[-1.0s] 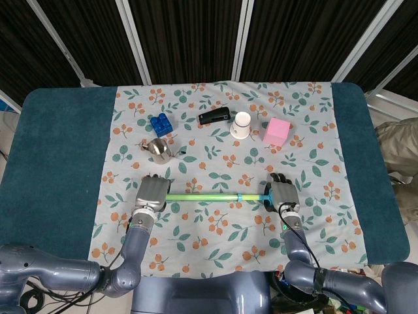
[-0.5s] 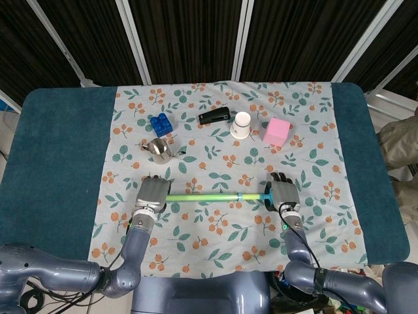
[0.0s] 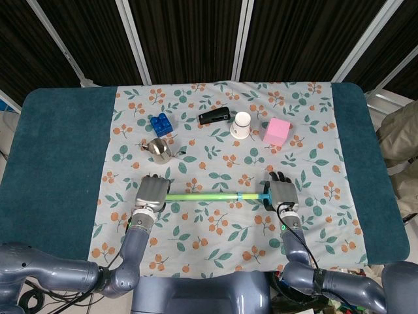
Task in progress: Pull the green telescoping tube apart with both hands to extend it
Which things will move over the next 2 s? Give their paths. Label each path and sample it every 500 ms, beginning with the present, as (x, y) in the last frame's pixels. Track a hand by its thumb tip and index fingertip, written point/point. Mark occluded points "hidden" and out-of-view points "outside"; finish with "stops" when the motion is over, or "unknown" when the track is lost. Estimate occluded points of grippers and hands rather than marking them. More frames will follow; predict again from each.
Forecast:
green and blue telescoping tube: (212, 196) (213, 195) (214, 193) (213, 191) (217, 190)
left robot hand: (164, 201)/(168, 187) (160, 201)/(163, 188) (148, 201)/(149, 188) (131, 199)/(132, 187) (115, 199)/(117, 187)
right robot hand: (267, 183)/(271, 173) (273, 182)/(277, 171) (287, 178)/(292, 168) (302, 176)/(307, 166) (312, 175)/(318, 166)

